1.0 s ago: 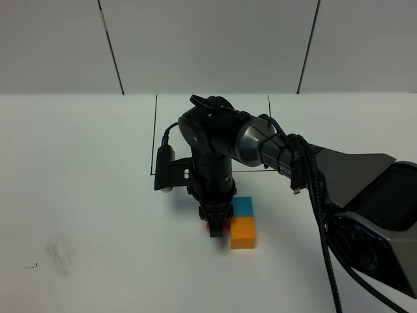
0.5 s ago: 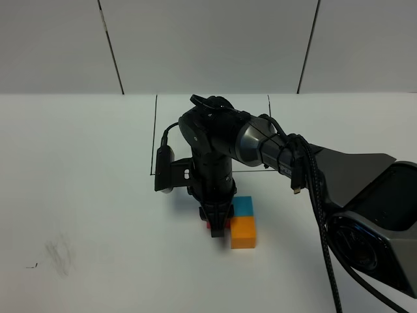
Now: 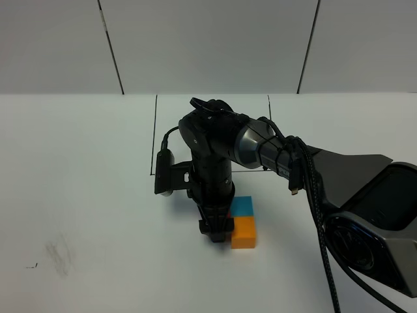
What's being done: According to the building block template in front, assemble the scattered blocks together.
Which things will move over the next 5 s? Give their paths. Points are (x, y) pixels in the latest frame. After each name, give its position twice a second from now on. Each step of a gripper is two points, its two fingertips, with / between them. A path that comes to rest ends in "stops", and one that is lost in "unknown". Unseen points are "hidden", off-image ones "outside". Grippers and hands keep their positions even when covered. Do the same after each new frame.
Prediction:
black robot gripper: (218, 240)/(216, 199) (216, 237)/(215, 196) (208, 216)/(209, 178) (223, 165)/(223, 134) (303, 96)/(296, 77) (386, 92)/(381, 74) outside outside outside outside outside

